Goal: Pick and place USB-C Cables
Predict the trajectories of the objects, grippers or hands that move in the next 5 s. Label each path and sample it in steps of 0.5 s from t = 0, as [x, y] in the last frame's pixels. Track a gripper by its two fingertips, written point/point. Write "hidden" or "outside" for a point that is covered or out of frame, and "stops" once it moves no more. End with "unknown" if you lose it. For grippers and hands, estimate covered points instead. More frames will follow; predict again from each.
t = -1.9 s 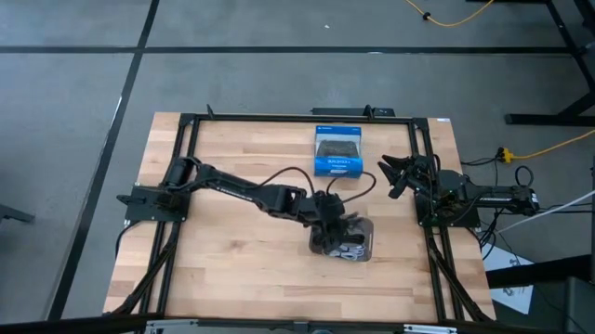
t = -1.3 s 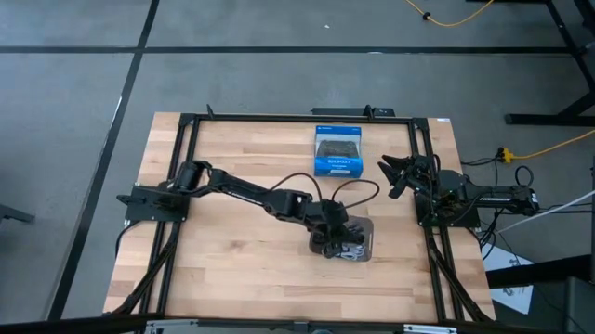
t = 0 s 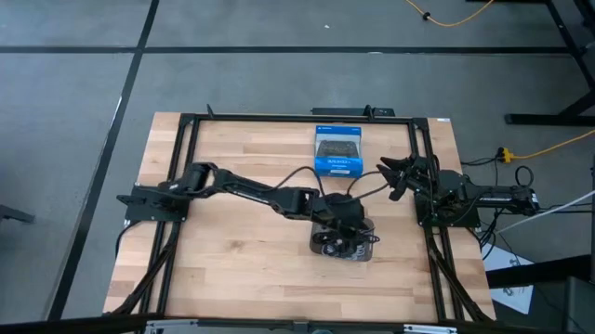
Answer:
left gripper: [366, 229]/[360, 242] [366, 228]/[361, 241] [358, 226]/[353, 239] [363, 224]/[358, 238] [367, 224]/[363, 237] [362, 220]/[358, 234] [346, 207]/[343, 221] [305, 183]/[303, 195] [255, 181]/[256, 191] [237, 184]/[237, 194] [231, 186]/[230, 194]

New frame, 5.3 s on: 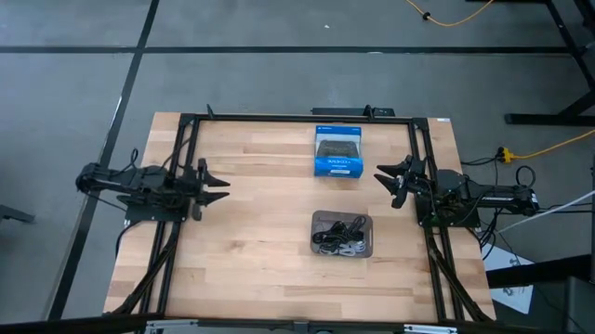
right gripper: [377, 166]/[374, 174] [377, 166]/[374, 174] [376, 166]/[373, 175] [376, 167]/[373, 176] [375, 170]/[373, 179] [373, 177]/[372, 187] [370, 183]/[371, 194] stops

